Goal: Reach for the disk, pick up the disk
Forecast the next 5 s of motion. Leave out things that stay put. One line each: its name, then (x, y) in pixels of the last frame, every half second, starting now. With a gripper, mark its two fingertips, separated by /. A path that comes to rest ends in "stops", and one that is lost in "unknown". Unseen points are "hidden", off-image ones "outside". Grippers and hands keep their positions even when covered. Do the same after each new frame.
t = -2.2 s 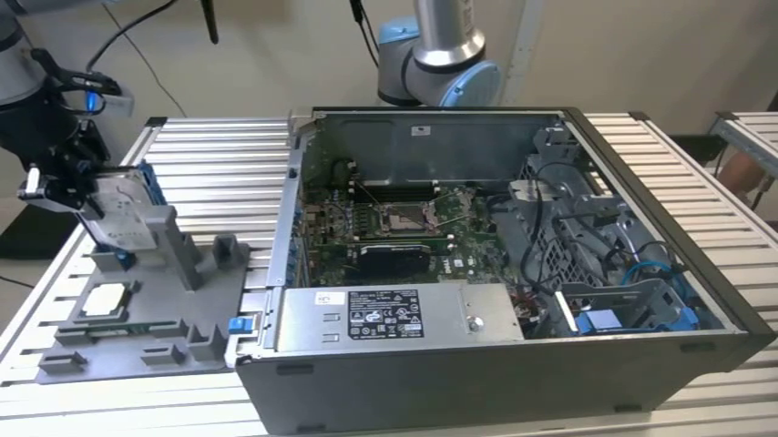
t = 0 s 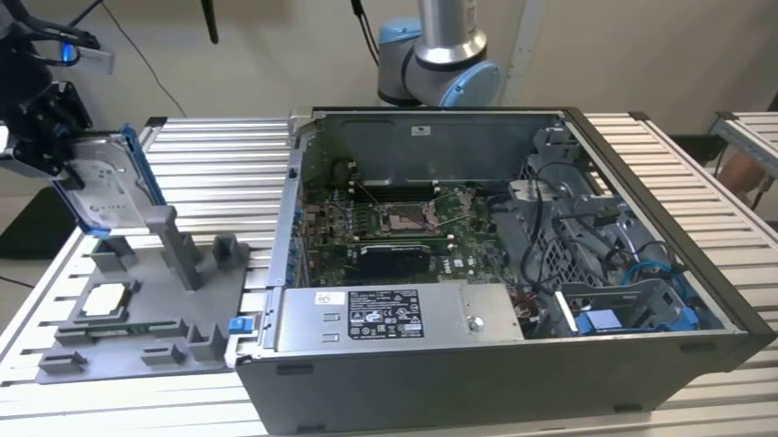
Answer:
hard disk in blue caddy: (111, 183) (108, 176) (106, 171) (103, 166) (99, 157) (91, 144) (83, 130) (73, 111) (63, 92) (53, 75) (45, 63)
gripper: (84, 190)/(84, 190) (80, 184)/(80, 184) (77, 180)/(77, 180) (77, 178)/(77, 178) (70, 168)/(70, 168) (61, 153)/(61, 153) (49, 136)/(49, 136) (39, 120)/(39, 120) (27, 103)/(27, 103) (16, 87)/(16, 87) (6, 72)/(6, 72)

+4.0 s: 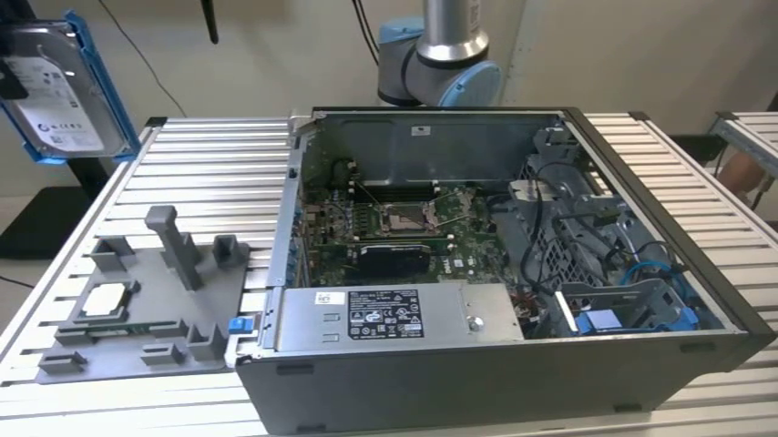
hard disk in blue caddy: (63, 92) (53, 75) (45, 63) (40, 55) (46, 55) (51, 55) (56, 55) (65, 55) (78, 55) (92, 55) (105, 55)
gripper: (27, 103)/(27, 103) (16, 87)/(16, 87) (6, 72)/(6, 72) (2, 66)/(2, 66) (2, 66)/(2, 66) (4, 66)/(4, 66) (15, 65)/(15, 65) (29, 65)/(29, 65) (43, 65)/(43, 65) (58, 65)/(58, 65) (72, 65)/(72, 65)

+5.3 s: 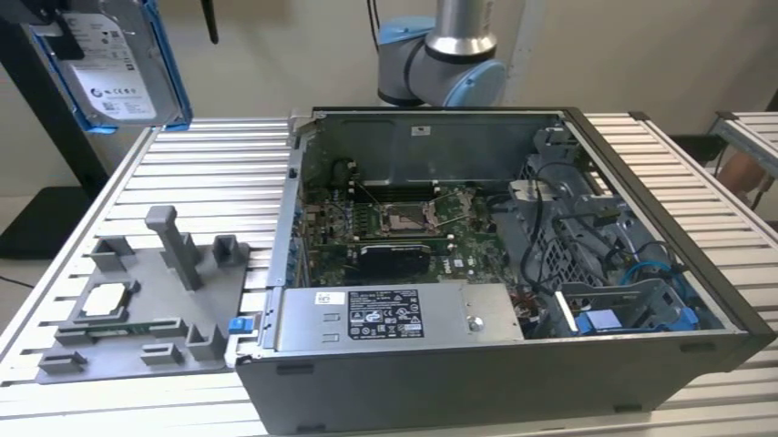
hard disk in blue caddy: (113, 55) (127, 55) (141, 55) (156, 55) (170, 55) (183, 55) (197, 55) (211, 55) (224, 56) (236, 56) (244, 56)
gripper: (80, 65)/(80, 65) (95, 64)/(95, 64) (111, 64)/(111, 64) (125, 64)/(125, 64) (140, 64)/(140, 64) (155, 64)/(155, 64) (170, 64)/(170, 64) (184, 64)/(184, 64) (198, 64)/(198, 64) (207, 64)/(207, 64) (218, 64)/(218, 64)

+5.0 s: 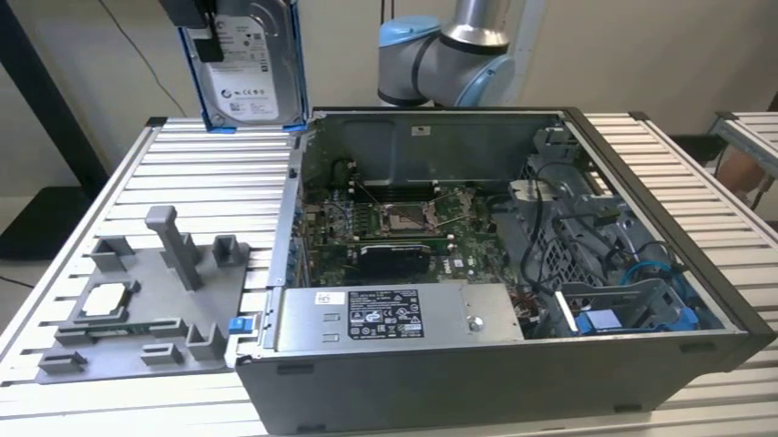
hard disk in blue caddy: (244, 56) (256, 56) (268, 56) (280, 56) (292, 56) (305, 57) (317, 57) (331, 57) (343, 57) (356, 57) (368, 57)
gripper: (218, 64)/(218, 64) (229, 64)/(229, 64) (238, 63)/(238, 63) (251, 63)/(251, 63) (265, 63)/(265, 63) (277, 63)/(277, 63) (291, 62)/(291, 62) (303, 62)/(303, 62) (315, 62)/(315, 62) (327, 62)/(327, 62) (338, 62)/(338, 62)

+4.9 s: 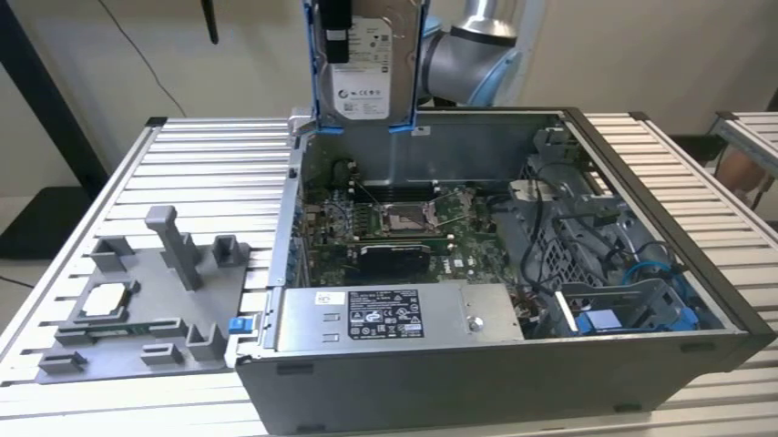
hard disk in blue caddy: (366, 57) (378, 57) (390, 58) (402, 58) (415, 58) (427, 58) (438, 58) (449, 58) (458, 59) (467, 59) (475, 59)
gripper: (336, 62)/(336, 62) (348, 62)/(348, 62) (359, 62)/(359, 62) (371, 62)/(371, 62) (383, 62)/(383, 62) (394, 62)/(394, 62) (406, 63)/(406, 63) (416, 63)/(416, 63) (425, 63)/(425, 63) (434, 64)/(434, 64) (441, 64)/(441, 64)

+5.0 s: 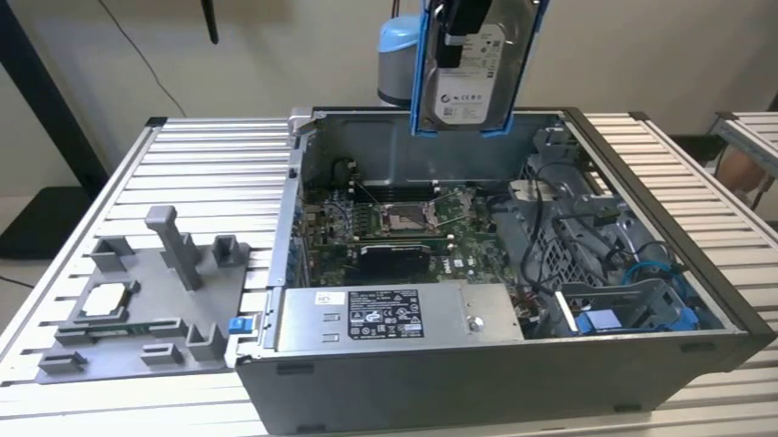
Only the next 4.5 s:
hard disk in blue caddy: (475, 59) (480, 60) (486, 61) (491, 61) (492, 61) (493, 61) (494, 61) (495, 62) (499, 67) (504, 73)
gripper: (441, 64)/(441, 64) (448, 65)/(448, 65) (454, 65)/(454, 65) (457, 65)/(457, 65) (458, 65)/(458, 65) (459, 65)/(459, 65) (459, 65)/(459, 65) (459, 66)/(459, 66) (462, 70)/(462, 70) (467, 77)/(467, 77)

